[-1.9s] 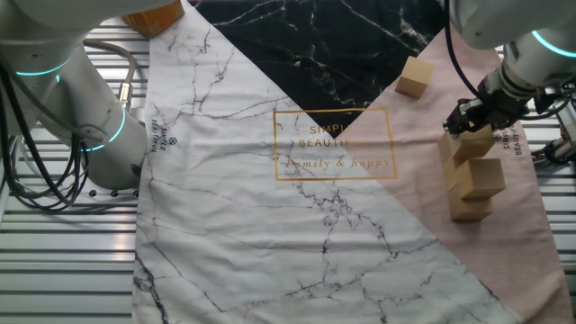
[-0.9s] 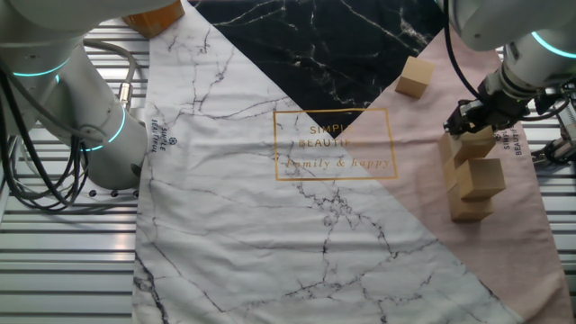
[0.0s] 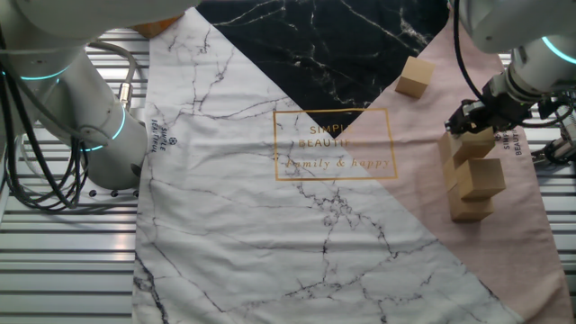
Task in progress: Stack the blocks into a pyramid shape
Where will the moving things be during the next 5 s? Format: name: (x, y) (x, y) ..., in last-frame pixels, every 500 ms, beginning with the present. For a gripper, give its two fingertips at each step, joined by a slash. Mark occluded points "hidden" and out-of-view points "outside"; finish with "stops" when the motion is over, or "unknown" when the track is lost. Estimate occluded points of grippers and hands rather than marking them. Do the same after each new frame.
gripper: (455, 136)/(484, 134) (453, 135)/(483, 135) (454, 135)/(485, 135) (457, 134)/(487, 133) (457, 136)/(487, 134) (459, 138)/(488, 135) (463, 142)/(493, 139) (464, 143)/(494, 141) (463, 143)/(493, 142) stops

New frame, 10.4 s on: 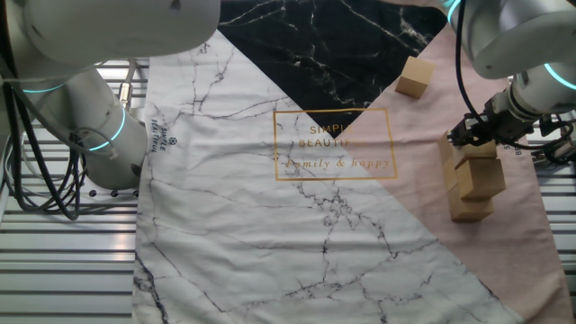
gripper: (458, 146)/(488, 145) (457, 146)/(487, 145) (458, 146)/(487, 145) (457, 146)/(488, 145) (454, 145)/(493, 144) (456, 140)/(496, 140) (458, 134)/(499, 135) (458, 119)/(500, 123) (456, 94)/(489, 105) (449, 76)/(465, 85) (451, 75)/(451, 75)

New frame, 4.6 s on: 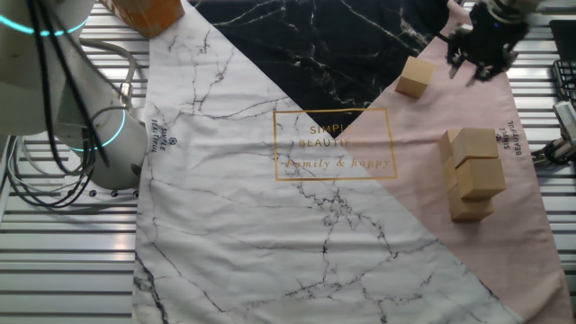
gripper: (449, 76)/(469, 87) (451, 75)/(452, 76) (449, 75)/(449, 75) (449, 77)/(449, 77) (443, 85)/(443, 85) (435, 85)/(435, 85) (431, 82)/(431, 82) stops

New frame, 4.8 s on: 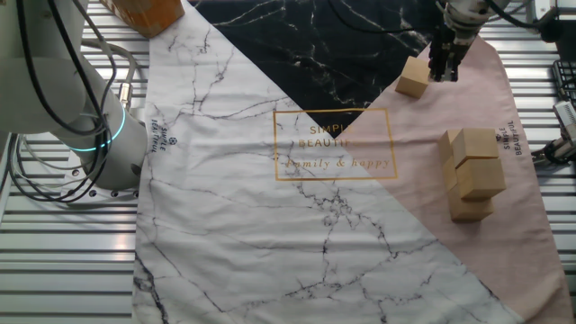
gripper: (432, 81)/(432, 81) (431, 81)/(431, 81) (432, 82)/(432, 82) (430, 80)/(430, 80) (432, 75)/(432, 75) (430, 67)/(430, 67) (420, 66)/(420, 66) (419, 67)/(419, 67) (419, 69)/(419, 69) (419, 68)/(419, 70) (419, 64)/(417, 77)

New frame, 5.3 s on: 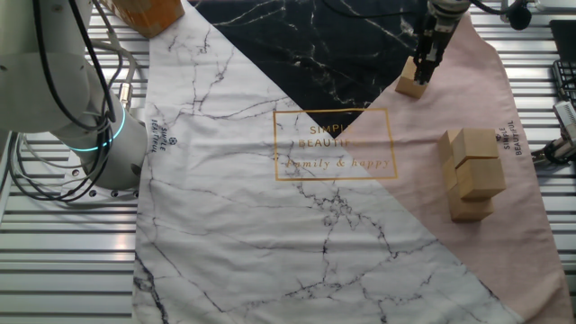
wooden cube block: (414, 77) (414, 77) (414, 77) (414, 77) (414, 77) (414, 77) (414, 77) (414, 77) (418, 76) (429, 67) (438, 59)
gripper: (421, 60)/(417, 82) (422, 53)/(416, 89) (421, 56)/(415, 92) (419, 60)/(414, 95) (418, 62)/(412, 97) (418, 62)/(412, 96) (417, 67)/(412, 94) (416, 71)/(412, 92) (420, 68)/(416, 88) (428, 62)/(426, 82) (437, 51)/(438, 73)

